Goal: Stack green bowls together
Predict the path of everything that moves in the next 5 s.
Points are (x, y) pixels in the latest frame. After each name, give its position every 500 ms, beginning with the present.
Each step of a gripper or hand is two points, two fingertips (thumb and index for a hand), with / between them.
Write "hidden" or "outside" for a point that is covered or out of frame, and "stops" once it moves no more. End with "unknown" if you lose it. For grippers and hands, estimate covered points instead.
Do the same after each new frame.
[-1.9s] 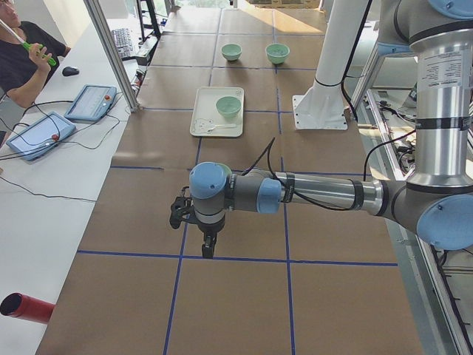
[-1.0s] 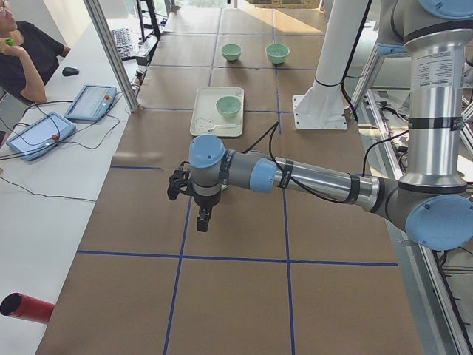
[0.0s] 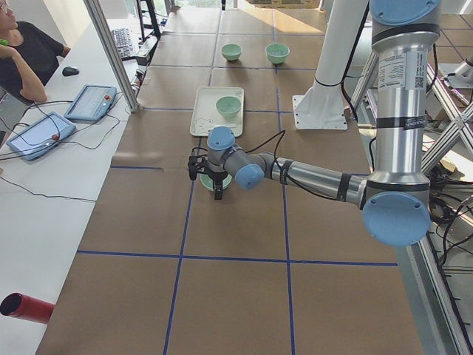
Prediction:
green bowl: (216, 179) (216, 179) (216, 179) (216, 180) (218, 175) (215, 156) (210, 129) (213, 111) (220, 106) (227, 101) (228, 102)
green bowl: (231, 52) (231, 52) (231, 52) (231, 52) (231, 52) (231, 52) (231, 52) (231, 50) (229, 46) (228, 42) (225, 37)
left gripper: (218, 200)/(219, 189) (218, 199)/(219, 189) (219, 197)/(220, 189) (220, 194)/(221, 189) (223, 189)/(224, 185) (222, 169)/(223, 166) (218, 141)/(220, 139) (219, 120)/(222, 119) (225, 113)/(228, 112) (231, 107)/(234, 105) (234, 108)/(237, 106)
right gripper: (223, 10)/(223, 8) (222, 17)/(222, 15) (220, 24)/(221, 21) (221, 30)/(222, 27) (224, 36)/(224, 33) (226, 41)/(226, 37) (229, 45)/(229, 42) (230, 46)/(230, 43) (229, 42)/(229, 40) (228, 39)/(228, 36) (225, 34)/(225, 32)
person's hand: (4, 46)/(0, 47) (9, 40)/(4, 39) (13, 34)/(6, 32) (11, 39)/(4, 37) (8, 40)/(2, 38) (9, 40)/(3, 38) (8, 42)/(2, 41) (2, 46)/(0, 48) (2, 45)/(0, 48) (2, 45)/(0, 47) (5, 43)/(1, 44)

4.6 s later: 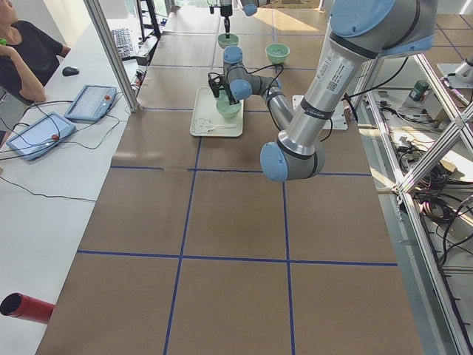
green bowl: (228, 41) (224, 36) (220, 30) (218, 42) (221, 67) (225, 93) (226, 98) stops
left gripper: (233, 105)/(236, 104) (235, 109)/(238, 106) (236, 112)/(240, 109) (226, 115)/(230, 111) (212, 123)/(216, 118) (199, 130)/(202, 125) (196, 133)/(199, 127) (196, 135)/(199, 129) (190, 158)/(193, 150) (180, 191)/(185, 182) (178, 227)/(183, 218)
right gripper: (228, 38)/(228, 35) (224, 33)/(224, 30) (221, 28)/(221, 25) (218, 40)/(218, 37) (222, 64)/(222, 61) (225, 88)/(225, 85) (226, 89)/(226, 85) (226, 85)/(226, 81) (223, 66)/(223, 62) (220, 39)/(219, 35) (220, 16)/(219, 14)
person's hand: (2, 45)/(0, 47) (6, 42)/(2, 43) (10, 40)/(3, 38) (5, 41)/(1, 40) (4, 43)/(0, 45) (2, 45)/(0, 49) (2, 48)/(0, 52) (2, 51)/(0, 56) (4, 50)/(1, 53) (6, 47)/(2, 47) (7, 45)/(2, 43)

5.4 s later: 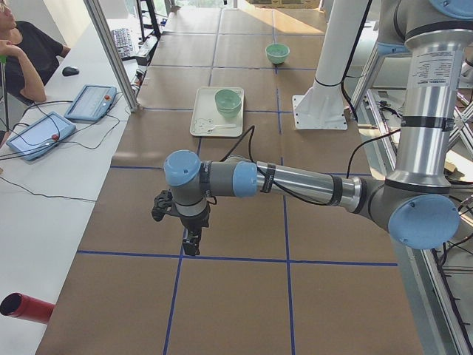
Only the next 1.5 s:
left gripper: (191, 256)/(195, 246) (198, 263)/(202, 253) stops
person's hand: (5, 44)/(1, 43) (10, 38)/(5, 34) (14, 35)/(9, 29) (18, 32)/(13, 26)

